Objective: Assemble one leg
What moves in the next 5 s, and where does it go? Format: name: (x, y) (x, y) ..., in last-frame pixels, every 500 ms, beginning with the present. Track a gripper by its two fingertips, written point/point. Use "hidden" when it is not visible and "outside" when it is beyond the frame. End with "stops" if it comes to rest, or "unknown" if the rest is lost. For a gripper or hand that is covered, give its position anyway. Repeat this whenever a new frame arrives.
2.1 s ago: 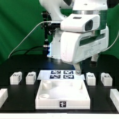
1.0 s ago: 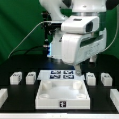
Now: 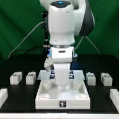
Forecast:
white square tabletop: (63, 94) (63, 94) (60, 96) (69, 98) (83, 100) (90, 102) stops
gripper: (63, 90)/(64, 82) (63, 88)/(63, 84) (63, 87)/(63, 86) (63, 87)/(63, 86) (85, 90)/(85, 89) (88, 93)/(88, 92) (88, 95)/(87, 90) (88, 97)/(86, 89) (88, 97)/(86, 88) (94, 77)/(102, 71) (99, 76)/(115, 72)

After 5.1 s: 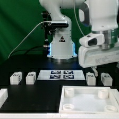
white table leg with tags: (107, 79) (107, 79) (107, 79) (107, 79) (107, 79) (108, 80) (108, 80) (108, 74) (109, 64) (111, 57) (107, 68)
gripper: (101, 77)/(117, 74) (103, 78)/outside (100, 77)/(117, 76) (100, 78)/(116, 77) (100, 79)/(116, 78) (105, 79)/(112, 78) (105, 79)/(112, 78) (102, 69)/(110, 68) (102, 70)/(110, 69) (106, 60)/(115, 58) (101, 71)/(112, 70)

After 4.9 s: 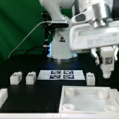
white table leg with tags: (107, 62) (108, 76) (110, 83) (113, 91) (114, 94) (114, 96) (114, 97) stops
gripper: (102, 65)/(112, 63) (102, 79)/(113, 78) (102, 85)/(113, 84) (106, 96)/(117, 95) (107, 95)/(117, 93) (104, 99)/(114, 98) (107, 100)/(118, 99) (101, 102)/outside (100, 102)/outside (102, 92)/outside (100, 96)/outside

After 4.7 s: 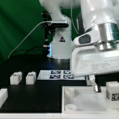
gripper: (100, 93)/outside (101, 94)/outside (107, 94)/outside (107, 94)/(118, 92) (109, 93)/outside (114, 92)/outside (113, 91)/outside (107, 91)/outside (105, 93)/outside (111, 92)/outside (109, 92)/outside

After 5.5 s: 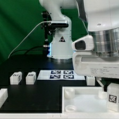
gripper: (109, 92)/outside (103, 91)/outside (103, 91)/outside (109, 92)/outside (113, 90)/outside (116, 90)/(118, 95) (108, 88)/outside (103, 94)/outside (110, 94)/outside (115, 91)/(118, 96) (116, 92)/(118, 97)

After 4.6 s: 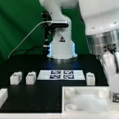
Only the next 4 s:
gripper: (116, 91)/(118, 97) (115, 91)/outside (107, 93)/outside (103, 96)/outside (111, 95)/outside (115, 94)/(118, 99) (117, 94)/(116, 100) (118, 91)/(118, 103) outside

